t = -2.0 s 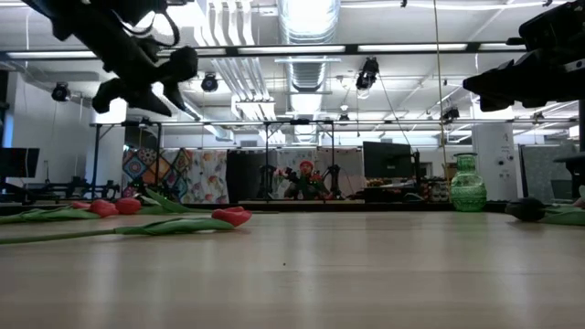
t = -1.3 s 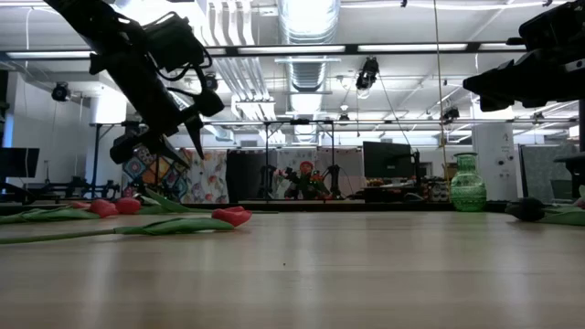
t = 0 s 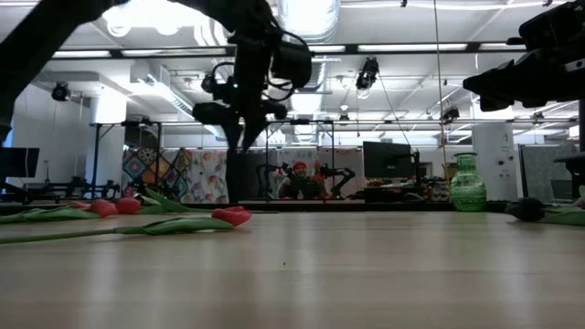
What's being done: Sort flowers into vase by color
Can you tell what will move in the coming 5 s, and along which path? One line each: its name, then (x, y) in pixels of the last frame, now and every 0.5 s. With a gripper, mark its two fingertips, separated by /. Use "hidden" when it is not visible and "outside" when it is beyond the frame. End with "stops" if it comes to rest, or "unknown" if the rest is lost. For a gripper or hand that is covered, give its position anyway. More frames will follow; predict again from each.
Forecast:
black tulip: (183, 208) (183, 208) (183, 208) (183, 208) (183, 208) (193, 190) (221, 150) (253, 121) (260, 156) (286, 194) (307, 216)
robot's left gripper: (229, 152)/(239, 150) (212, 167)/(221, 168) (192, 184)/(199, 186) (195, 204)/(201, 204) (188, 216)/(193, 215) (197, 210)/(197, 210) (222, 138)/(222, 138) (251, 116)/(251, 116) (273, 136)/(273, 136) (309, 196)/(314, 196) (271, 194)/(303, 193)

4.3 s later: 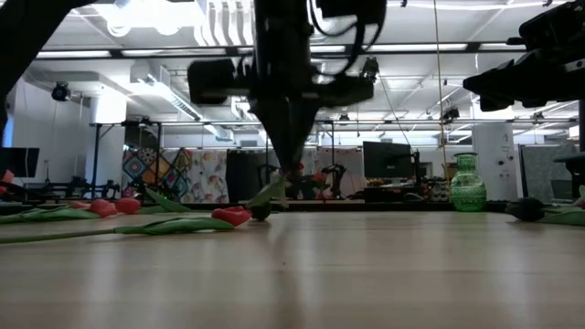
black tulip: (277, 185) (298, 207) (320, 229) (310, 222) (281, 179) (277, 123) (160, 52) (125, 68) (116, 95) (116, 99) (107, 97)
robot's left gripper: (288, 172)/(288, 172) (298, 193)/(326, 189) (252, 204)/(273, 206) (260, 222)/(265, 222) (252, 147)/(252, 147) (245, 93)/(245, 93) (154, 58)/(154, 58) (134, 64)/(134, 64) (125, 81)/(125, 81) (132, 79)/(132, 79) (139, 71)/(139, 71)

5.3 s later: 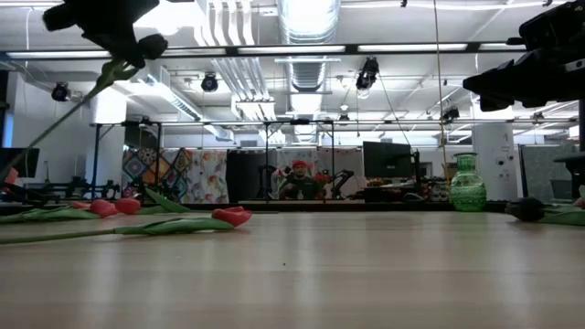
black tulip: (91, 94) (109, 80) (101, 69) hidden hidden hidden hidden hidden hidden hidden hidden
robot's left gripper: (141, 65)/(141, 65) (187, 36)/(187, 36) outside outside outside outside outside outside stops

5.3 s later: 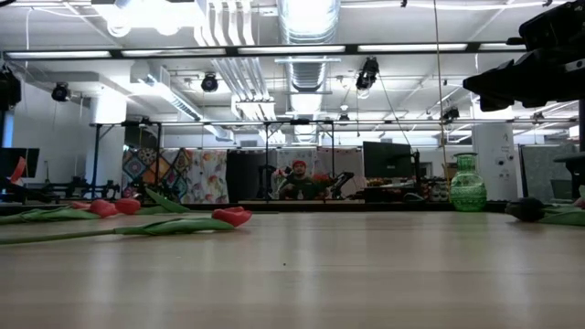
black tulip: (554, 213) (554, 213) (554, 213) (554, 213) (554, 213) (554, 213) (554, 213) (554, 213) (550, 214) (484, 179) (352, 182)
dusky pink tulip: (580, 204) (580, 204) (580, 204) (580, 204) (580, 204) (580, 204) (580, 204) (580, 204) (578, 203) (489, 190) (361, 190)
robot's left gripper: outside (62, 10)/outside (115, 51)/(106, 36) (157, 74)/(154, 62) (170, 60)/(166, 45) (164, 55)/(155, 40) (162, 77)/(154, 66) (163, 70)/(155, 60) stops
robot's right gripper: (467, 86)/(466, 86) (467, 86)/(466, 86) (467, 86)/(466, 86) (449, 81)/(448, 81) (452, 45)/(452, 46) (414, 64)/(414, 65) (473, 129)/(487, 133) (541, 207)/(553, 205) (536, 219)/(542, 217) (428, 162)/(428, 162) (301, 140)/(301, 140)

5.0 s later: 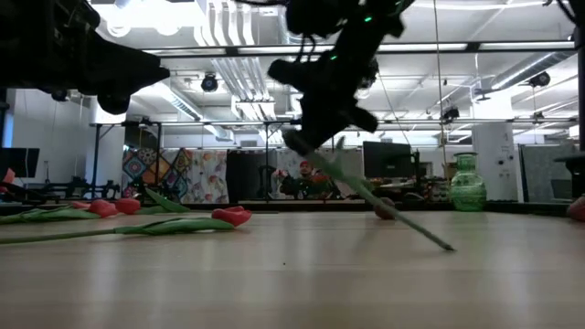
black tulip: (352, 182) (268, 215) (266, 216) (265, 217) (258, 216) (250, 215) (247, 215) (247, 215) (247, 215) (247, 215) (244, 158)
dusky pink tulip: (361, 190) (288, 208) (273, 211) (270, 212) (303, 204) (345, 193) (390, 204) (400, 210) stops
robot's left gripper: (166, 72)/(158, 62) (166, 74)/(158, 64) (167, 75)/(159, 66) (167, 76)/(160, 67) (168, 73)/(160, 63) (167, 75)/(159, 65) (194, 107)/(197, 95) (215, 146)/(227, 134) (219, 199)/(243, 187) (220, 217)/(246, 206) (230, 219)/(235, 217)
robot's right gripper: (301, 140)/(301, 140) (219, 178)/(224, 181) (287, 163)/(285, 163) (275, 197)/(271, 195) (267, 187)/(267, 187) (332, 180)/(333, 180) (363, 179)/(369, 175) (330, 131)/(343, 132) (323, 86)/(336, 94) (324, 112)/(331, 121) (331, 115)/(335, 123)

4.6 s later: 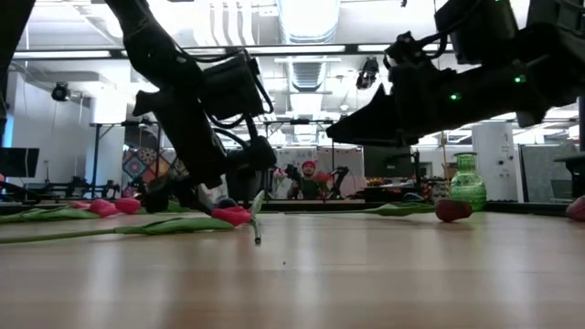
black tulip: (247, 215) (243, 144) (239, 73) (222, 17) (151, 19) (80, 22) hidden hidden hidden hidden hidden
red tulip: (155, 227) (142, 227) (128, 227) (117, 227) stops
robot's left gripper: (220, 221)/(245, 211) (231, 219)/(233, 218) (263, 137)/(263, 137) outside outside outside outside outside outside outside outside
robot's right gripper: (327, 112)/(332, 121) (331, 115)/(335, 123) (332, 119)/(335, 126) (342, 141)/(342, 148) (320, 129)/(323, 138) (285, 92)/(296, 95) (285, 96)/(300, 104) (290, 101)/(307, 112) (305, 124)/(323, 135) (319, 143)/(338, 150) (332, 152)/(351, 159)

